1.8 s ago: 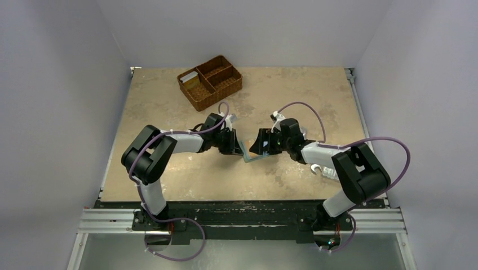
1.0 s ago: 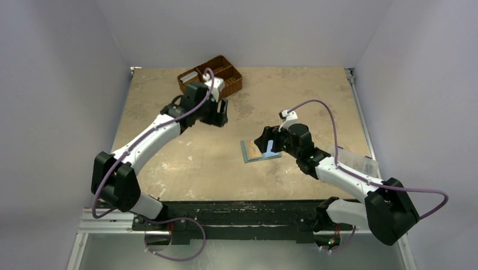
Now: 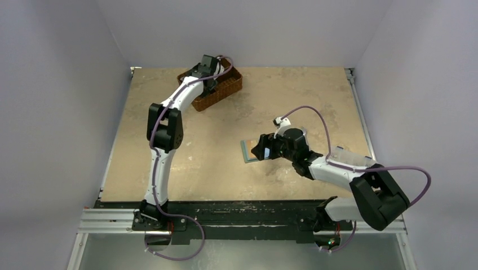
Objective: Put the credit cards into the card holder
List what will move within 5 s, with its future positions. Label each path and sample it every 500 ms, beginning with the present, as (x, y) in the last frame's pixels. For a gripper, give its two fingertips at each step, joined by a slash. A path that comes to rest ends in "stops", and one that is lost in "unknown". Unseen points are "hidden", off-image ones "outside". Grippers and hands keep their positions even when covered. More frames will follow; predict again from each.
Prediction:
robot's left gripper: (186, 82)/(196, 92) (184, 79)/(193, 89) (184, 76)/(193, 84) (183, 78)/(192, 85) (184, 79)/(190, 84) (185, 78)/(188, 81) (186, 79)/(188, 81) (186, 79)/(187, 81) (185, 77)/(187, 78) stops

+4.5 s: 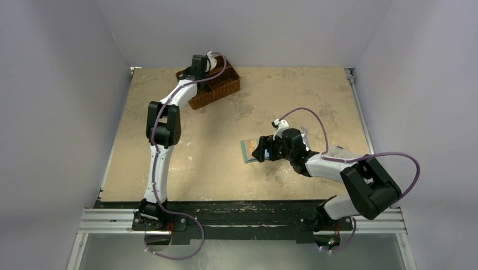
orange credit card: hidden hidden hidden hidden hidden (206, 71) (226, 100) (255, 145) (255, 149) stops
robot's left gripper: (185, 77)/(187, 78) (185, 74)/(186, 75) (184, 73)/(186, 75) (185, 76)/(185, 77) (186, 75)/(187, 76) (188, 61)/(189, 61) (237, 129)/(238, 129) (251, 148)/(251, 148) (251, 154)/(252, 154) stops
robot's right gripper: (253, 153)/(267, 149) (253, 153)/(267, 149) (253, 153)/(267, 149) (253, 153)/(267, 149) (252, 153)/(266, 150) (253, 149)/(268, 145) (273, 141)/(288, 144) (276, 144)/(288, 147) (275, 141)/(286, 144) (274, 141)/(285, 143) (272, 141)/(283, 143)

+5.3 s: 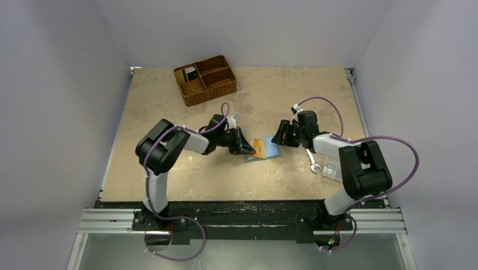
teal and blue card holder: (261, 149) (260, 147) (258, 147) (250, 146) stops
orange credit card: (258, 148) (257, 145) (256, 145) (247, 144) (245, 143) (244, 144) (249, 146) (250, 147) stops
robot's left gripper: (254, 151)/(255, 151) (254, 148)/(255, 147) (256, 149)/(262, 146) (245, 144)/(256, 144) (241, 142)/(254, 143) (243, 139)/(253, 139) (254, 145)/(262, 145) (250, 144)/(260, 145) (248, 144)/(260, 144) (257, 144)/(268, 145) (254, 145)/(263, 145)
robot's right gripper: (272, 141)/(281, 142) (272, 141)/(278, 142) (272, 144)/(280, 145) (272, 144)/(281, 145) (257, 144)/(265, 144) (259, 148)/(263, 149) (266, 147)/(271, 148) stops

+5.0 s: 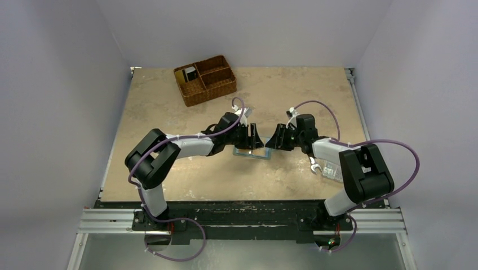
robot's left gripper: (253, 144)/(263, 144) (255, 143)/(266, 144) (254, 145)/(263, 145) (257, 147)/(259, 147) (254, 147)/(255, 147) (254, 148)/(255, 147) (240, 137)/(248, 137) (193, 91)/(213, 87) (190, 71)/(207, 75) (186, 67)/(201, 78) (181, 69)/(194, 81)
robot's right gripper: (266, 145)/(272, 146) (267, 145)/(273, 146) (266, 142)/(270, 144) (265, 145)/(268, 147) (264, 145)/(268, 147) (260, 146)/(265, 147) (245, 138)/(250, 139) (241, 135)/(250, 134) (248, 147)/(258, 146) (251, 154)/(261, 153) (252, 154)/(263, 154)

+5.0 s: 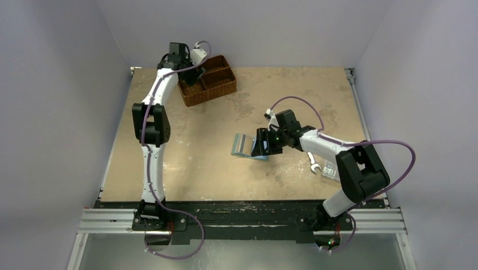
orange credit card with black stripe: hidden hidden hidden hidden hidden hidden hidden hidden hidden (181, 47) (228, 111)
robot's left gripper: (181, 70)/(194, 81) (180, 66)/(193, 80) (181, 68)/(193, 81) (181, 69)/(193, 82) (180, 67)/(189, 76) (179, 69)/(186, 76) (180, 71)/(185, 75) (183, 73)/(185, 74) (188, 78)/(189, 79) (183, 44)/(184, 44) (226, 106)/(227, 106)
robot's right gripper: (252, 155)/(263, 154) (252, 155)/(263, 154) (252, 155)/(263, 154) (252, 154)/(262, 154) (252, 154)/(262, 153) (251, 154)/(262, 153) (251, 154)/(262, 153) (251, 154)/(262, 153) (252, 152)/(262, 151) (252, 146)/(263, 144) (249, 141)/(257, 135)

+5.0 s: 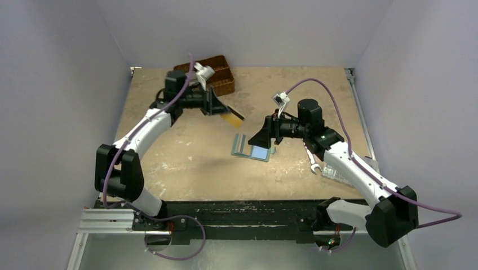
orange credit card with black stripe: (232, 116) (246, 159) (251, 158) (267, 151) (259, 156) (257, 155) (256, 154) (255, 152) (251, 144) stops
robot's left gripper: (230, 110)/(230, 110) (246, 151)/(246, 151) (249, 156)/(249, 157) (242, 129)/(247, 130) (248, 140)/(249, 140) (243, 143)/(244, 143) (243, 143)/(244, 143) (243, 143)/(244, 143) (242, 143)/(243, 143) (239, 142)/(244, 142) (234, 141)/(237, 141)
robot's right gripper: (249, 141)/(256, 135) (251, 154)/(256, 149) (254, 163)/(254, 163) (271, 152)/(271, 152) (263, 155)/(263, 155) (262, 155)/(262, 155) (261, 154)/(261, 154) (260, 152)/(260, 152) (258, 144)/(258, 144) stops

